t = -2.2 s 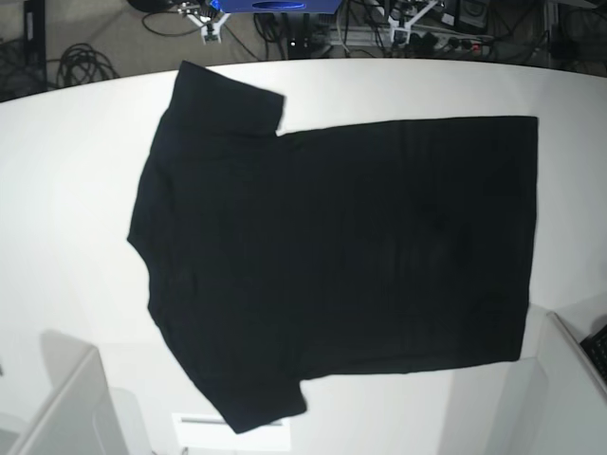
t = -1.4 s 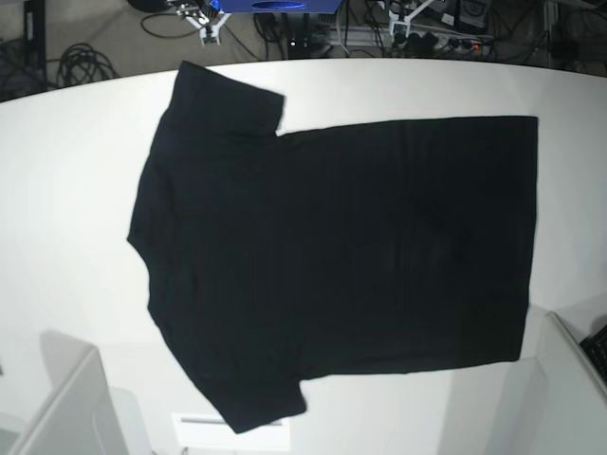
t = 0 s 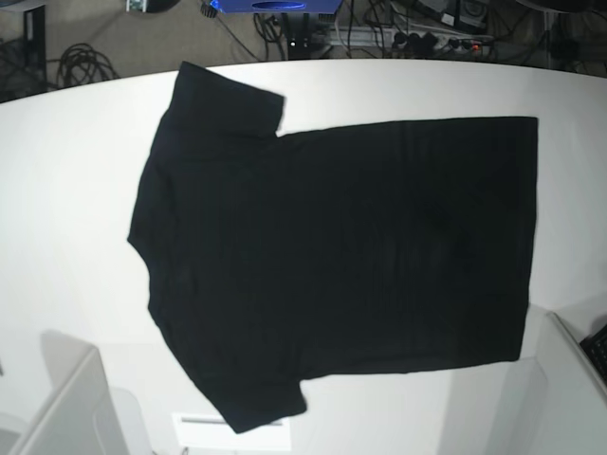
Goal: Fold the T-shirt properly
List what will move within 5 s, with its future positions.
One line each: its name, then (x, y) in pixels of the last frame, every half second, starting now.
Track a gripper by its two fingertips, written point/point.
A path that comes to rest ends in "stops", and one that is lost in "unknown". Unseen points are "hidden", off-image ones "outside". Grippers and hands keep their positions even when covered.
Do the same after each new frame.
black T-shirt: (327, 248) (327, 248) (327, 248) (327, 248) (327, 248) (327, 248) (327, 248) (329, 240) (332, 228) (336, 237) (339, 251)
robot's left gripper: outside (515, 49)/(515, 49) (525, 74)/(525, 74) (547, 78)/(518, 84) (541, 76)/(515, 87) (549, 104)/(530, 121) (542, 125)/(526, 143) (516, 134)/(516, 134) (521, 111)/(520, 111) (522, 148)/(521, 148) (522, 173)/(521, 174)
robot's right gripper: outside (83, 55)/(83, 55) (135, 114)/(124, 107) (158, 130)/(151, 122) (181, 121)/(174, 111) (184, 111)/(183, 111) (184, 112)/(183, 112) (167, 112)/(167, 112) (168, 103)/(168, 102) (164, 157)/(163, 157) (165, 200)/(164, 200)

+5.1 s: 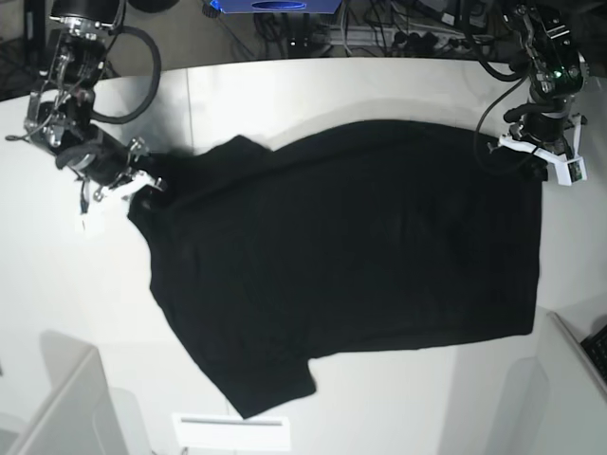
black T-shirt: (340, 254) (340, 266) (339, 269) (338, 271) (338, 271) (338, 271) (338, 271) (340, 268) (337, 251) (323, 218) (319, 202)
robot's left gripper: (525, 178)/(524, 178) (522, 184)/(522, 184) (525, 205)/(524, 206) (528, 217)/(528, 218) (550, 228)/(522, 242) (560, 149)/(543, 175) (550, 162)/(537, 189) (528, 181)/(527, 183) (541, 168)/(540, 170) (530, 145)/(529, 147) (525, 119)/(524, 120)
robot's right gripper: (162, 210)/(162, 210) (170, 243)/(170, 243) (170, 260)/(169, 260) (171, 253)/(170, 252) (168, 258)/(154, 249) (143, 204)/(129, 177) (148, 207)/(138, 180) (142, 202)/(137, 187) (129, 175)/(128, 174) (100, 137)/(100, 135) (99, 118)/(99, 116)

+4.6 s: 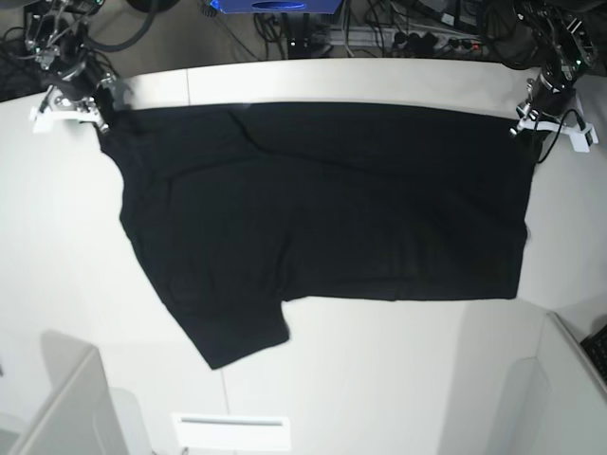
black T-shirt: (321, 211) (319, 199) (318, 192) stops
robot's left gripper: (530, 144)/(529, 145) (525, 118)/(524, 119) (523, 111)/(522, 112) (557, 91)/(536, 109) outside/(593, 165) outside outside outside/(593, 162) (585, 216)/(561, 236) (550, 252)/(526, 272) (533, 263)/(508, 280)
robot's right gripper: (101, 131)/(100, 129) (99, 118)/(99, 116) (99, 115)/(98, 113) (74, 120)/(69, 105) (88, 224)/(78, 211) (150, 310)/(124, 297) (174, 333)/(143, 321) (185, 318)/(160, 312) (177, 311)/(176, 311) stops

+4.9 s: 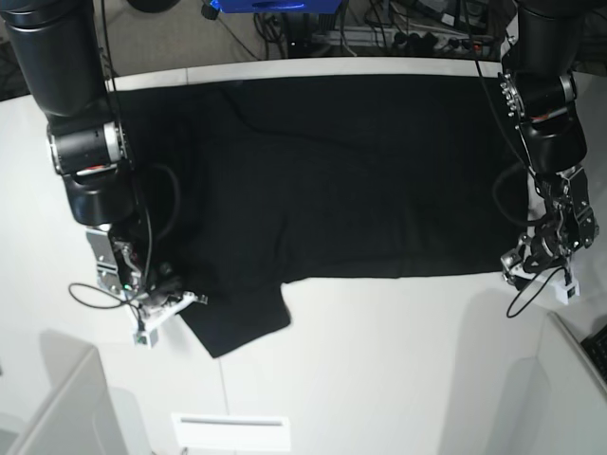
black T-shirt: (317, 191) (317, 191) (316, 191) (314, 189) (314, 183) (312, 175) (310, 168) (309, 162) (308, 147) (307, 141) (307, 139)
robot's left gripper: (533, 263)/(508, 281) (520, 261)/(519, 261) (521, 272)/(520, 272) (512, 270)/(511, 270) (536, 246)/(536, 246) (532, 224)/(531, 224) (529, 217)/(528, 218) (525, 206)/(524, 207) (536, 185)/(535, 185) (539, 180)/(538, 181) (537, 167)/(536, 168)
robot's right gripper: (176, 312)/(176, 311) (176, 311)/(175, 311) (172, 307)/(172, 307) (157, 312)/(157, 312) (140, 289)/(139, 289) (126, 269)/(125, 269) (127, 258)/(127, 258) (119, 252)/(118, 252) (98, 230)/(97, 229) (93, 201)/(93, 201) (97, 167)/(97, 167)

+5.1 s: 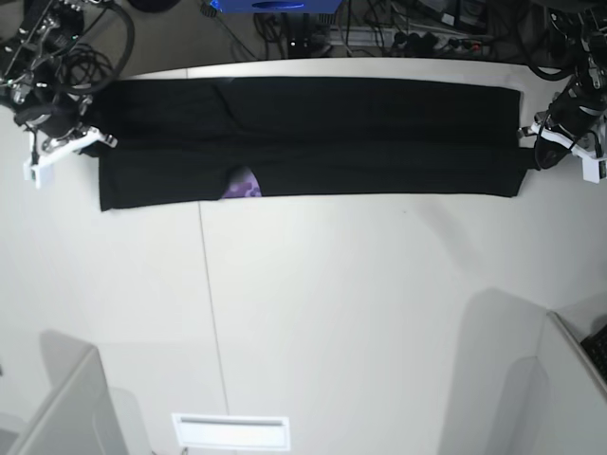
black T-shirt: (307, 138) (308, 137) (308, 138) (307, 139) (307, 170) (307, 200) (307, 200) (307, 200) (307, 200) (324, 198) (333, 196)
robot's left gripper: (537, 165)/(536, 166) (535, 157)/(534, 157) (558, 155)/(524, 161) (498, 150)/(498, 150) (477, 184)/(477, 184) (495, 247)/(495, 247) (567, 191)/(567, 191) (548, 178)/(516, 197) (503, 198)/(481, 212) (503, 194)/(501, 196) (530, 199)/(528, 200)
robot's right gripper: (99, 159)/(99, 159) (105, 145)/(105, 145) (106, 152)/(87, 140) (133, 165)/(133, 165) (128, 201)/(128, 201) (122, 237)/(122, 237) (110, 228)/(110, 228) (122, 214)/(122, 214) (123, 204)/(123, 204) (125, 195)/(125, 195) (132, 192)/(132, 192)

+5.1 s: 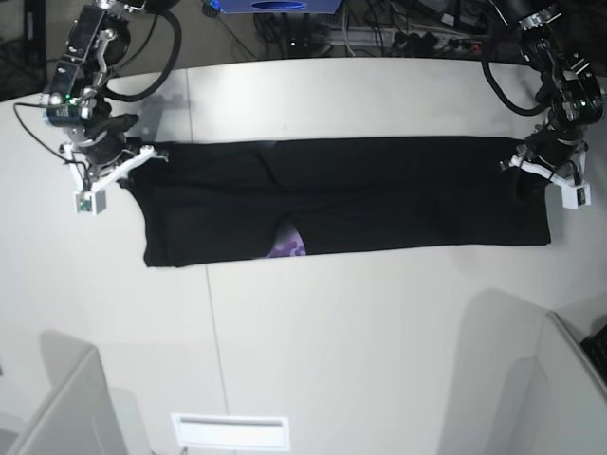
black T-shirt: (334, 196) (300, 198) (292, 199) (285, 199) stops
robot's left gripper: (524, 197)/(521, 198) (432, 197)/(428, 197) (374, 189)/(371, 189) (348, 213)/(344, 212) (347, 202)/(344, 201) (348, 203)/(344, 202) (339, 214)/(305, 212) (415, 205)/(408, 206) (512, 167)/(511, 168) (487, 165)/(486, 165) (456, 180)/(455, 180)
robot's right gripper: (132, 193)/(132, 193) (132, 192)/(132, 192) (132, 192)/(132, 192) (133, 187)/(133, 187) (133, 187)/(133, 187) (133, 188)/(133, 188) (132, 188)/(132, 188) (142, 203)/(125, 200) (162, 241)/(133, 227) (169, 230)/(142, 215) (180, 219)/(165, 212)

